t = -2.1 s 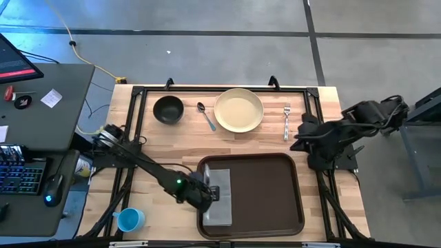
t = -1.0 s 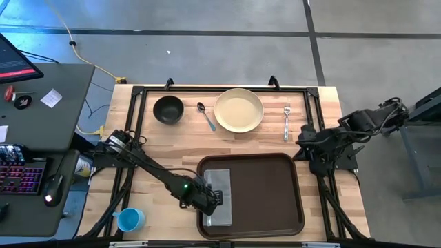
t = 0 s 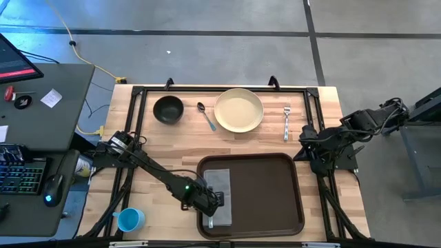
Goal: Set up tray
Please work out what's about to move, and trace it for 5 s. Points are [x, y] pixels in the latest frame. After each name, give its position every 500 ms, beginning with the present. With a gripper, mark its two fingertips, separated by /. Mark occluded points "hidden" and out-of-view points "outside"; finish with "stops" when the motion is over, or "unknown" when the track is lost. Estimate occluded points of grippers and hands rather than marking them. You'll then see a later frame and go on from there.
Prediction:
robot's left gripper: [210, 206]/[211, 205] [206, 203]/[208, 203] [208, 198]/[210, 198] [208, 201]/[210, 200] [207, 203]/[209, 203] [206, 202]/[209, 202] [205, 203]/[211, 202] [200, 199]/[207, 199] [159, 218]/[166, 220] [140, 228]/[148, 230] [137, 221]/[144, 223]

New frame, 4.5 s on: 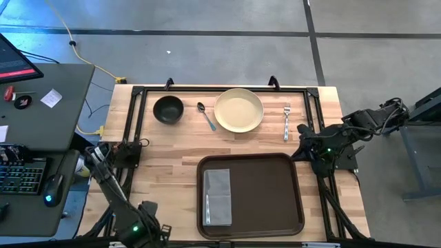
blue cup: hidden hidden hidden [131, 220] hidden hidden hidden [230, 151] [244, 158] [249, 170] [247, 173]
robot's left gripper: [140, 228]/[148, 230] [137, 221]/[144, 223] [137, 219]/[143, 222] [144, 223]/[145, 224] [170, 205]/[170, 206] [212, 168]/[213, 169] [236, 163]/[236, 164] [234, 157]/[235, 157] [241, 161]/[241, 162] [242, 172]/[242, 173] [239, 171]/[236, 175]
robot's right gripper: [289, 161]/[289, 161] [288, 161]/[288, 161] [284, 157]/[284, 157] [273, 159]/[273, 159] [267, 183]/[267, 183] [294, 190]/[294, 190] [309, 187]/[309, 187] [309, 180]/[309, 180] [301, 171]/[301, 171] [290, 175]/[290, 175] [286, 181]/[286, 181]

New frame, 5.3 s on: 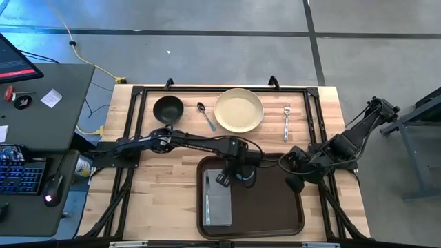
blue cup: [245, 173] [245, 173] [249, 175] [249, 176] [248, 177] [247, 178] [247, 178] [249, 178] [253, 178] [270, 176] [281, 170]
robot's left gripper: [234, 169]/[231, 175] [234, 163]/[230, 171] [233, 160]/[230, 168] [226, 145]/[225, 154] [210, 146]/[210, 149] [202, 144]/[202, 145] stops
robot's right gripper: [286, 180]/[286, 180] [287, 177]/[287, 177] [279, 169]/[279, 169] [260, 166]/[263, 163] [255, 166]/[259, 163] [253, 168]/[256, 165] [252, 172]/[256, 169] [252, 173]/[256, 170] [258, 175]/[258, 175] [281, 168]/[282, 168] [290, 167]/[290, 167]

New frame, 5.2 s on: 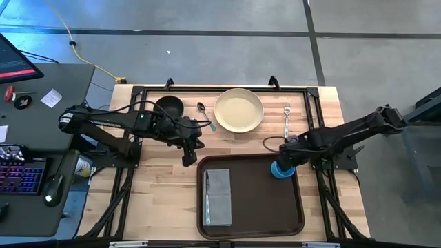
robot's left gripper: [204, 145]/[204, 146] [204, 145]/[204, 146] [203, 142]/[203, 143] [200, 139]/[201, 141] [187, 140]/[188, 142] [181, 144]/[182, 146] [179, 147]/[180, 149] [179, 148]/[180, 149] [180, 147]/[181, 148] [180, 147]/[181, 148] [179, 152]/[180, 153]
robot's right gripper: [291, 164]/[291, 164] [290, 166]/[293, 165] [286, 164]/[291, 163] [274, 148]/[279, 146] [240, 147]/[244, 144] [232, 134]/[235, 130] [236, 133]/[238, 128] [242, 131]/[244, 127] [273, 123]/[277, 121] [284, 124]/[288, 124] [286, 130]/[288, 130]

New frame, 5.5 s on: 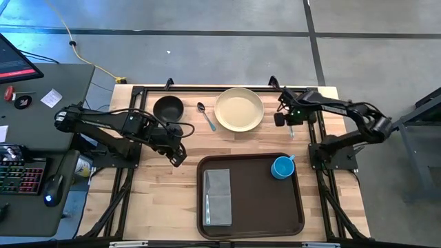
silver fork: [289, 118] [265, 138] [240, 157] [218, 176] [218, 194] [220, 194] [218, 193] [220, 194] [217, 195] [216, 197] [217, 199]
robot's left gripper: [179, 151]/[180, 153] [182, 146]/[183, 148] [183, 148]/[184, 150] [182, 153]/[183, 154] [184, 144]/[184, 146] [178, 138]/[178, 140] [177, 140]/[177, 142] stops
robot's right gripper: [289, 125]/[290, 125] [271, 124]/[272, 124] [243, 157]/[243, 157] [220, 186]/[220, 186] [219, 202]/[219, 202] [220, 203]/[221, 203] [217, 204]/[218, 204] [218, 204]/[219, 204] [216, 202]/[217, 202] [217, 207]/[218, 207] [216, 210]/[218, 210]

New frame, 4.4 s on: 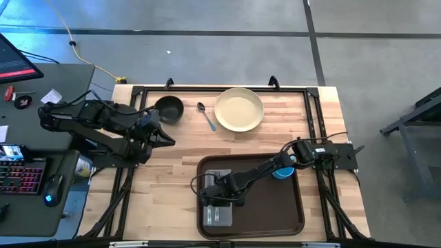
robot's left gripper: [175, 142]/[175, 144] [175, 142]/[175, 144] [175, 142]/[175, 144] [175, 142]/[175, 144] [175, 142]/[175, 143] [171, 127]/[170, 129] [160, 121]/[160, 123] [160, 111]/[161, 112] [160, 108]/[160, 109] [168, 109]/[169, 110] [191, 114]/[192, 116]
robot's right gripper: [216, 206]/[217, 206] [216, 209]/[218, 209] [215, 209]/[219, 210] [212, 209]/[220, 209] [213, 201]/[221, 200] [196, 173]/[203, 172] [189, 137]/[195, 136] [198, 108]/[203, 104] [201, 109]/[205, 105] [206, 106]/[210, 101] [234, 96]/[238, 92]

